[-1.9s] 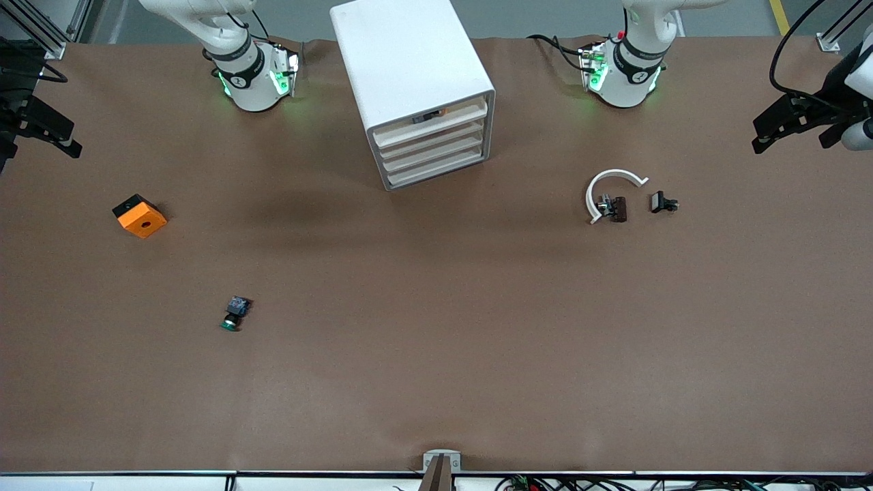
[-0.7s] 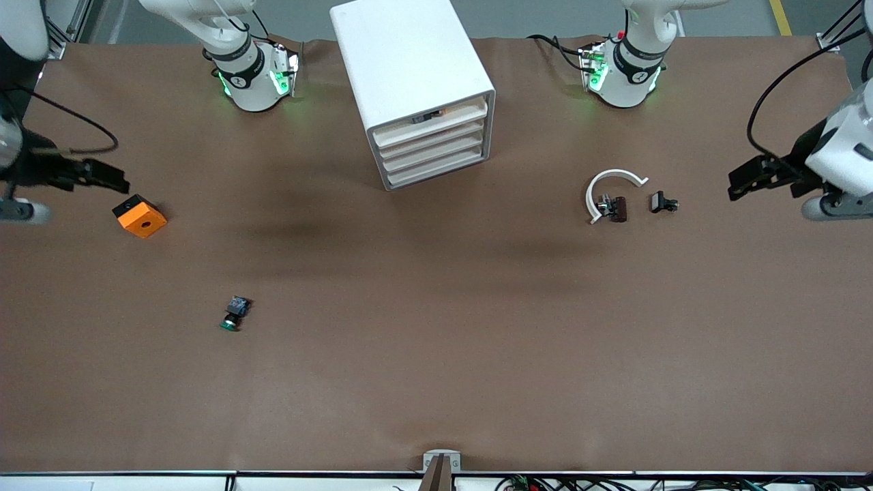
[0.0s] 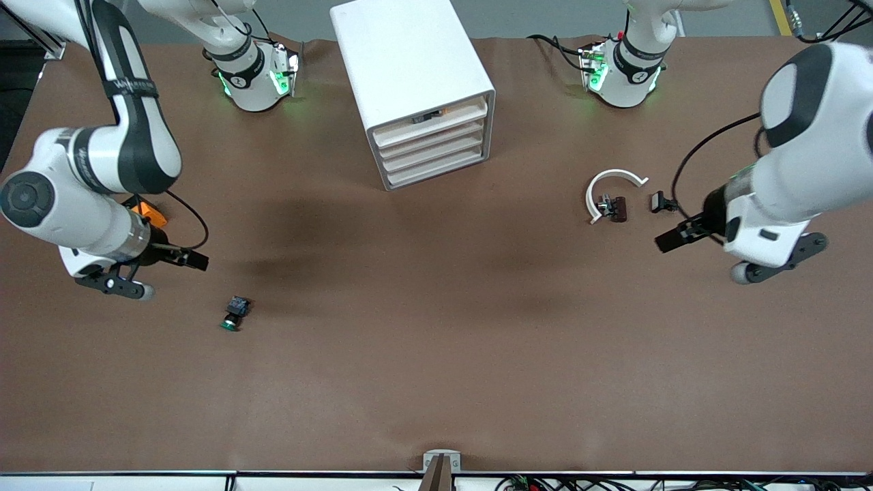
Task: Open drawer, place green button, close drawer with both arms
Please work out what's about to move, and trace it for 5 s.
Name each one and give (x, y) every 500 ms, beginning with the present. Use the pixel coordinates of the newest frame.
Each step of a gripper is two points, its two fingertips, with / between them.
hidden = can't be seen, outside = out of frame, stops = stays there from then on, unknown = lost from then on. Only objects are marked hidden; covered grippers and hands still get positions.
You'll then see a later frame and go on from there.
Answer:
green push button: (236, 314) (236, 314) (236, 314) (236, 314) (236, 314) (236, 314) (240, 308) (246, 299) (252, 290) hidden hidden
robot's left gripper: (663, 244)/(706, 223) (588, 254)/(617, 220) (554, 246)/(577, 209) (522, 238)/(536, 201) (487, 220)/(496, 184) (464, 208)/(467, 177) (456, 195)/(459, 167) (443, 178)/(445, 159) (433, 165)/(435, 147) (432, 156)/(434, 144) (434, 154)/(435, 149)
robot's right gripper: (162, 255)/(201, 265) (192, 274)/(226, 288) (201, 290)/(235, 304) (209, 302)/(242, 314) (213, 311)/(247, 319) (224, 313)/(240, 317) (225, 310)/(241, 314) (212, 300)/(230, 303) (235, 291)/(254, 292) (285, 282)/(304, 280) (309, 280)/(328, 272)

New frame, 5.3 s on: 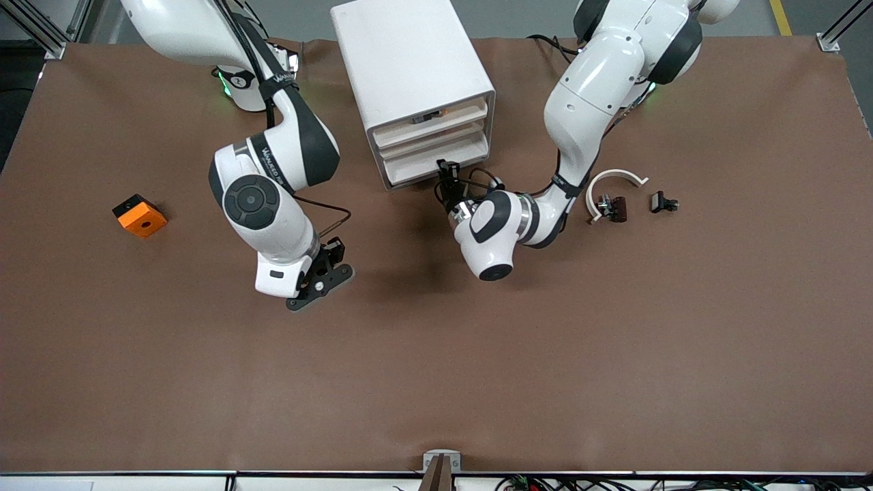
green push button: hidden hidden (397, 241) (406, 232) (431, 212) (438, 200) (443, 191) stops
white drawer: (427, 134) (435, 159) (439, 169) stops
robot's left gripper: (438, 166)/(439, 161) (448, 191)/(449, 186) (449, 211)/(450, 201) (456, 244)/(457, 210) (517, 281)/(516, 241) (585, 279)/(595, 232) (656, 234)/(688, 195) (729, 201)/(776, 177) (713, 208)/(773, 213) (638, 251)/(689, 258) (558, 268)/(600, 271)
robot's right gripper: (313, 281)/(330, 270) (350, 274)/(362, 258) (394, 250)/(400, 232) (402, 246)/(404, 228) (435, 220)/(433, 203) (444, 210)/(441, 194) (446, 198)/(443, 183) (449, 195)/(446, 179) (449, 202)/(445, 182) (445, 210)/(440, 176) (414, 229)/(414, 191)

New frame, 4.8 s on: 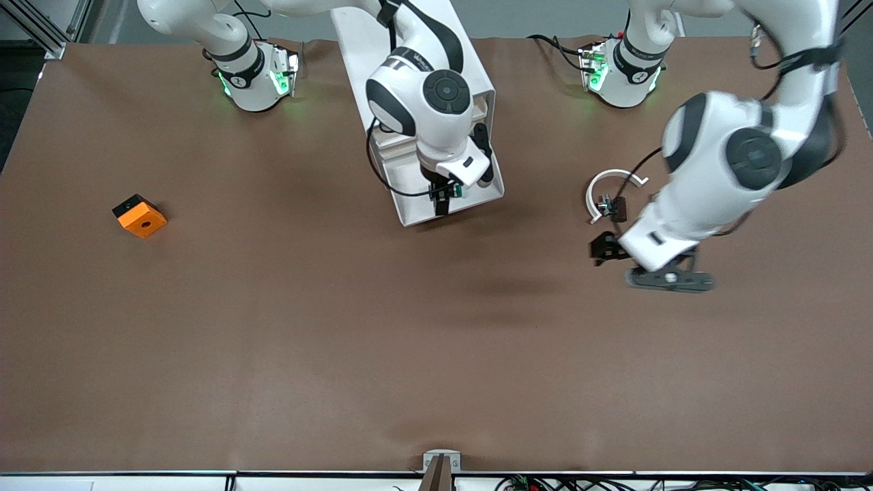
green push button: (445, 191) (445, 191) (445, 191) (444, 188) (440, 176) (434, 157) (429, 149) stops
white drawer: (441, 175) (441, 175) (441, 175) (440, 172) (436, 160) (428, 138) (423, 124) stops
robot's left gripper: (594, 263)/(639, 267) (520, 269)/(558, 268) (473, 248)/(509, 247) (450, 228)/(483, 224) (436, 208)/(470, 202) (429, 185)/(462, 177) (422, 172)/(455, 164) (418, 174)/(450, 164) (466, 225)/(502, 209) (558, 245)/(601, 225) (670, 228)/(722, 211)
robot's right gripper: (437, 210)/(433, 174) (367, 241)/(374, 200) (247, 254)/(270, 212) (155, 251)/(188, 212) (76, 246)/(125, 217) (43, 223)/(101, 211) (42, 196)/(101, 196) (25, 179)/(86, 180) (26, 179)/(87, 180) (34, 180)/(95, 180) (22, 178)/(83, 180)

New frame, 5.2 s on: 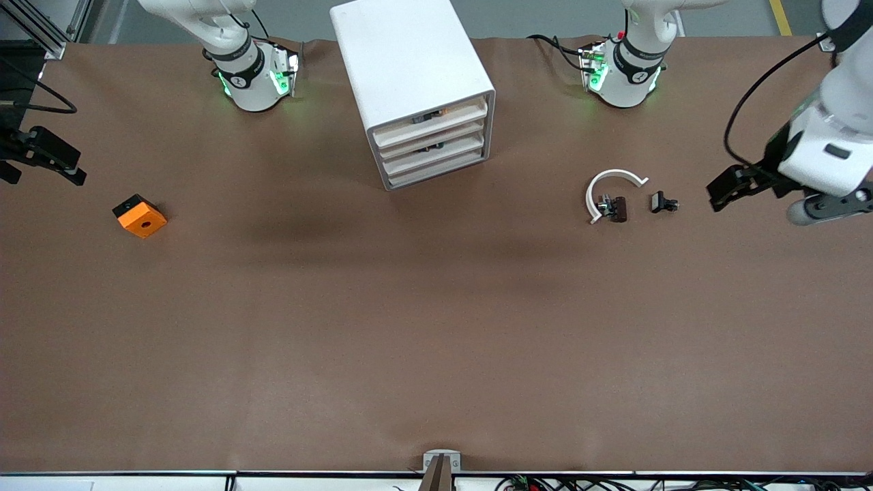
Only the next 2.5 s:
robot's left gripper: (715, 206)/(772, 194) (771, 175)/(834, 165) (770, 169)/(833, 160) (777, 157)/(840, 147) (762, 158)/(822, 151) (731, 157)/(790, 154)
robot's right gripper: (20, 178)/(81, 180) (21, 178)/(82, 179) (8, 173)/(67, 174) stops

